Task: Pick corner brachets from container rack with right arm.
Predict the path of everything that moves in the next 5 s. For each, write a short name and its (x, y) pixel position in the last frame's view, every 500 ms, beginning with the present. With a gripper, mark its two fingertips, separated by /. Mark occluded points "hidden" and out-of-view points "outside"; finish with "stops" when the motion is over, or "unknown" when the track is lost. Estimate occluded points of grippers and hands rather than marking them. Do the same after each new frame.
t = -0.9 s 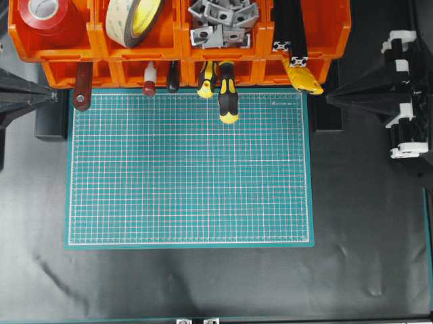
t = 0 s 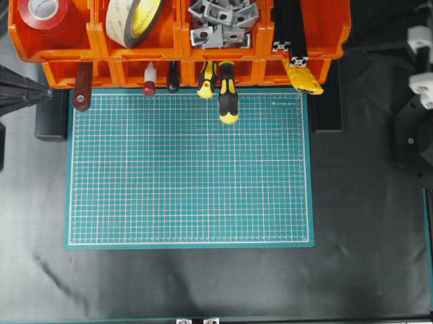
gray metal corner bracket: (219, 14) (219, 14) (219, 14) (219, 14) (219, 14) hidden hidden hidden hidden hidden (321, 82)
gray metal corner bracket: (202, 35) (202, 35) (202, 35) (202, 35) (202, 35) hidden hidden hidden hidden hidden (315, 108)
robot's left gripper: (49, 83)/(49, 89) (44, 104)/(43, 110) (43, 104)/(42, 110) (45, 104)/(43, 110) (51, 107)/(50, 112) (52, 107)/(51, 113) (52, 106)/(51, 112) (52, 101)/(51, 107) (51, 100)/(50, 106) (42, 102)/(41, 108) (28, 101)/(27, 107)
robot's right gripper: (346, 43)/(347, 34) outside (237, 19)/outside (215, 29)/outside (211, 25)/outside (207, 25)/outside (206, 10)/outside (202, 6)/outside (208, 4)/outside (203, 24)/outside (285, 63)/(294, 9)

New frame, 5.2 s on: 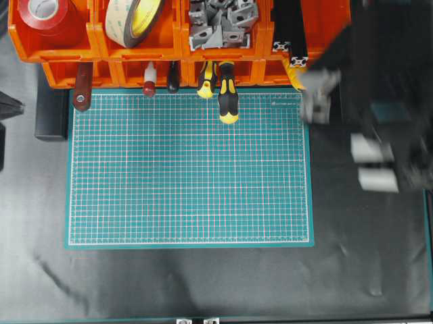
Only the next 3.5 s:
gray metal corner bracket: (321, 82) (303, 163) hidden hidden hidden hidden (207, 171) (207, 171)
gray metal corner bracket: (315, 108) (302, 184) hidden hidden hidden hidden (210, 194) (210, 194)
robot's left gripper: (19, 98)/(18, 104) (14, 91)/(13, 97) (14, 83)/(14, 89) (7, 81)/(6, 86) (7, 80)/(6, 86) (2, 78)/(1, 84) outside outside
robot's right gripper: (305, 121)/(306, 68) (273, 225)/(266, 187) (226, 209)/(219, 179) (212, 212)/(205, 182) (208, 216)/(198, 169) (216, 218)/(209, 170) (277, 202)/(273, 148) (331, 177)/(324, 124)

